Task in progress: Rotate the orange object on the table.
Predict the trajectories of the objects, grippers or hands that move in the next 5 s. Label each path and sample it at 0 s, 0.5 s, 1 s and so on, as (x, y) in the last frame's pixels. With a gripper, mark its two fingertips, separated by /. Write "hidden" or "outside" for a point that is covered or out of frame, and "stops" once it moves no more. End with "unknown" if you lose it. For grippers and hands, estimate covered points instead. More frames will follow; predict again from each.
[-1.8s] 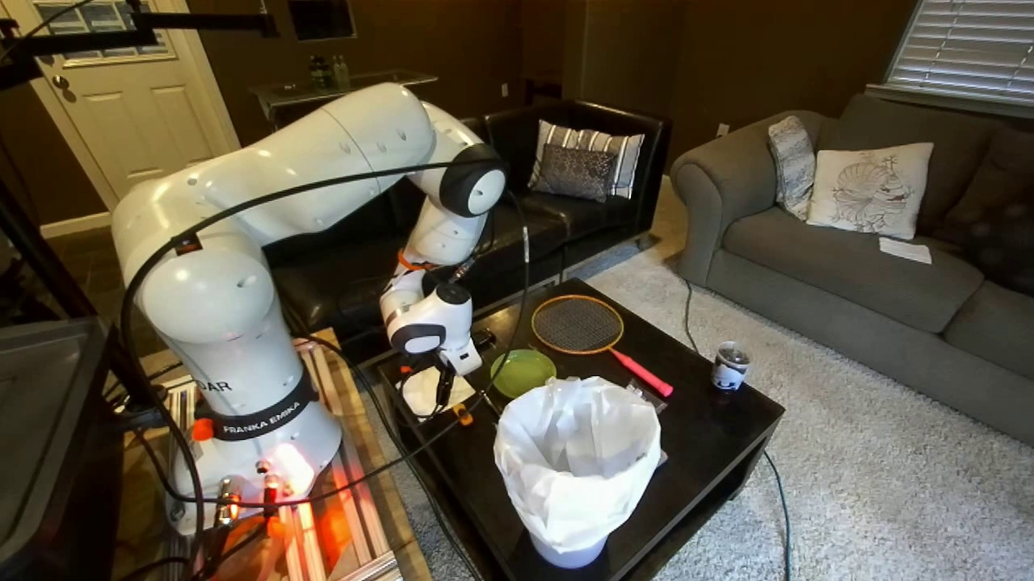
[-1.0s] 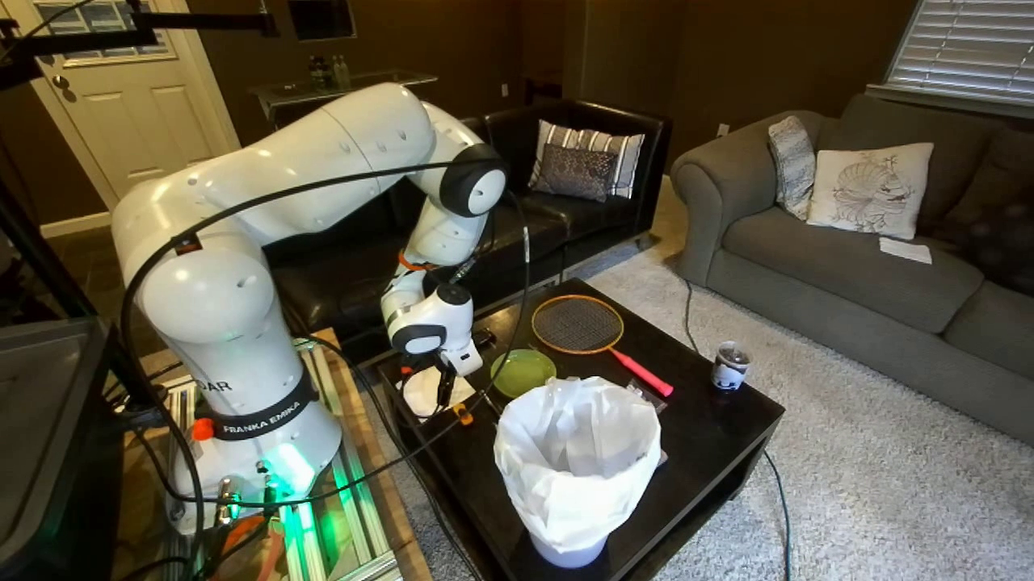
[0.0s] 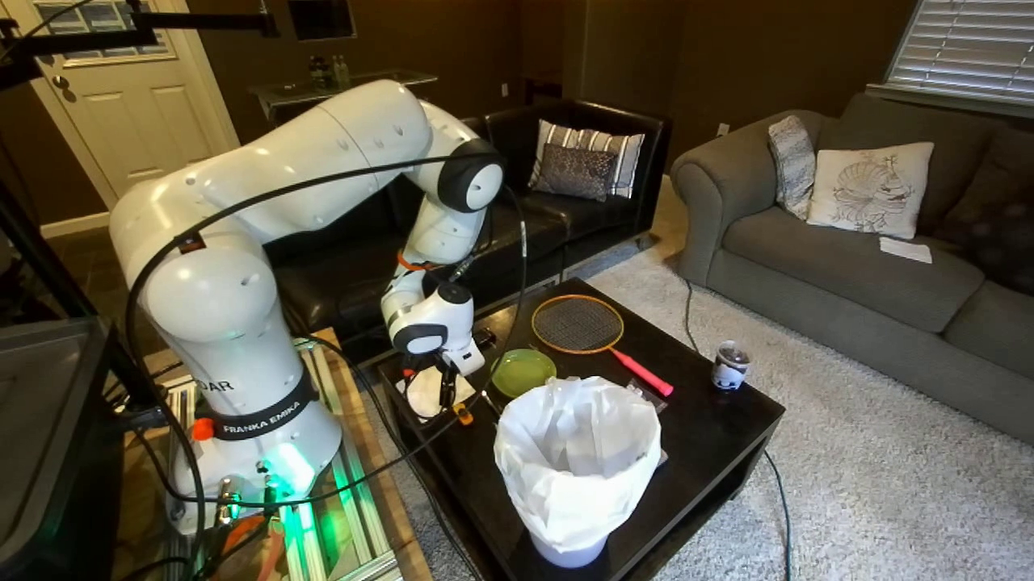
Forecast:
gripper: (448, 406)/(453, 378) (449, 404)/(452, 377) (446, 409)/(454, 382) (444, 409)/(457, 383) (446, 411)/(463, 388) (446, 415)/(466, 393) (450, 419)/(471, 398) (455, 419)/(473, 402) (461, 416)/(469, 408) stops

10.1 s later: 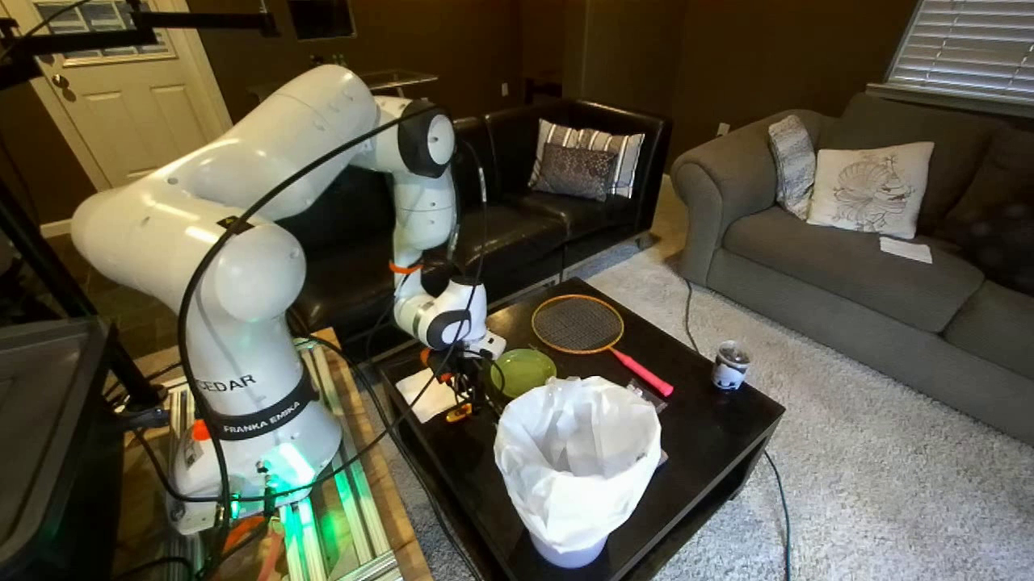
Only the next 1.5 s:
gripper: (477, 413)/(463, 393) (471, 406)/(460, 383) (463, 397)/(452, 374) (459, 379)/(448, 356)

